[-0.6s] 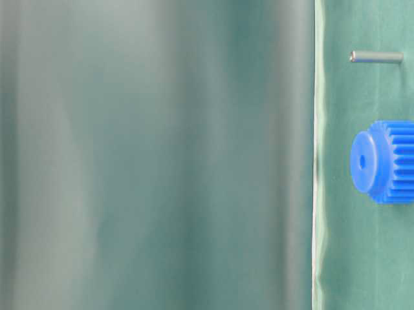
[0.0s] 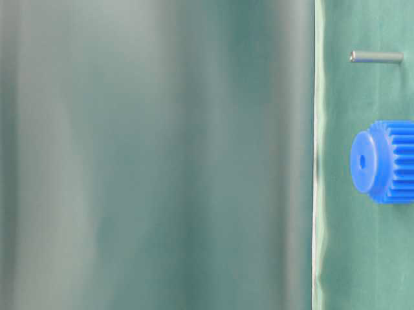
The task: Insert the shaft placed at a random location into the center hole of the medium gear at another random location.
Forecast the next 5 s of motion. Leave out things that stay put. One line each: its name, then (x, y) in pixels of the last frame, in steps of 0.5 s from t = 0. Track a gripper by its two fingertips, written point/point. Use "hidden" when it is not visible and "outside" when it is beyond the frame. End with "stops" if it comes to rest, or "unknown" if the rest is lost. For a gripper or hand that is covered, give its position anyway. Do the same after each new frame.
silver metal shaft: (376, 57) (376, 57) (376, 57) (376, 57) (378, 57) (372, 57) (311, 63) (309, 75) (312, 138) (319, 148) (327, 159)
black robot gripper: outside outside outside (371, 63)/(347, 59) (361, 65)/(356, 63) (353, 65)/(349, 63) (293, 70)/(289, 68) (291, 81)/(287, 79) (293, 145)/(289, 143) (301, 156)/(297, 154) (308, 167)/(304, 165)

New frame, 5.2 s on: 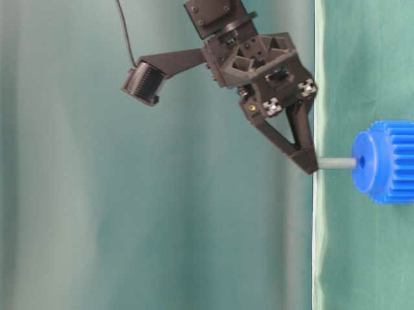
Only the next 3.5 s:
silver metal shaft: (330, 163) (357, 161) hidden hidden hidden (378, 161) stops
black robot gripper: (311, 172)/(307, 169) (337, 170)/(333, 167) (357, 170)/(353, 167) (357, 170)/(353, 167) (363, 175)/(348, 163) (294, 174)/(273, 154) (263, 138)/(247, 122) (251, 103)/(241, 92)

